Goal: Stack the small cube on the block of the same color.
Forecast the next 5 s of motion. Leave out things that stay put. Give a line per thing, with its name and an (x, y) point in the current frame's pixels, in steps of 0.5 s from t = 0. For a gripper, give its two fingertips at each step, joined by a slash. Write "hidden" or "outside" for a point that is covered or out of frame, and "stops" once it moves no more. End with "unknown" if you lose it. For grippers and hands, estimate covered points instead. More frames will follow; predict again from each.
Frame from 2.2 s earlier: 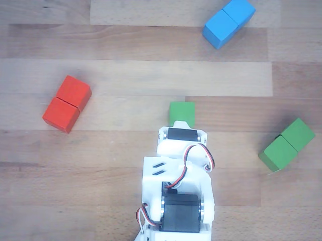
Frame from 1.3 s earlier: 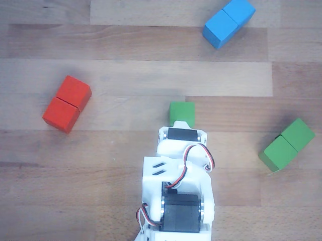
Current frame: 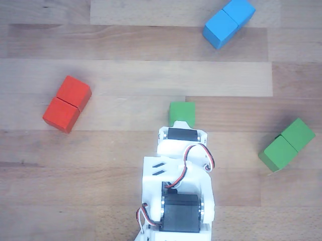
white robot gripper: (181, 122)/(180, 129) (183, 104)/(183, 111) (185, 92)/(185, 99) (184, 101)/(184, 110) (184, 111)/(184, 125) (184, 97)/(184, 127) (184, 93)/(183, 131) (183, 96)/(182, 134) (183, 95)/(182, 131) (183, 98)/(182, 128) (183, 103)/(182, 127)

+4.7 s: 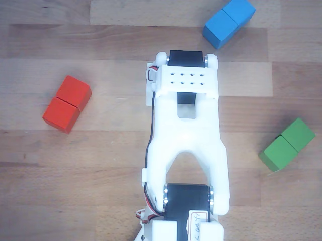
white robot gripper: (183, 102)/(182, 128) (183, 103)/(182, 127) (207, 85)/(203, 111) (262, 90)/(250, 114) (304, 111)/(287, 131) (315, 125)/(295, 142) (309, 125)/(289, 142) (305, 124)/(286, 141) (304, 123)/(285, 141) (306, 123)/(287, 141) (313, 119)/(287, 142)

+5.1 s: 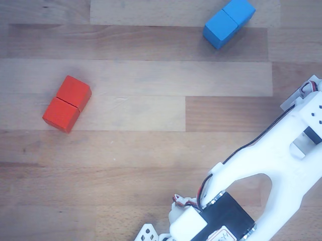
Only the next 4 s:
white robot gripper: (314, 117)/(287, 142) (313, 114)/(284, 141) (292, 102)/(269, 132) (248, 87)/(236, 119) (206, 81)/(202, 110) (187, 81)/(185, 103) (177, 88)/(177, 103) (181, 107)/(180, 116) (181, 122)/(180, 129)

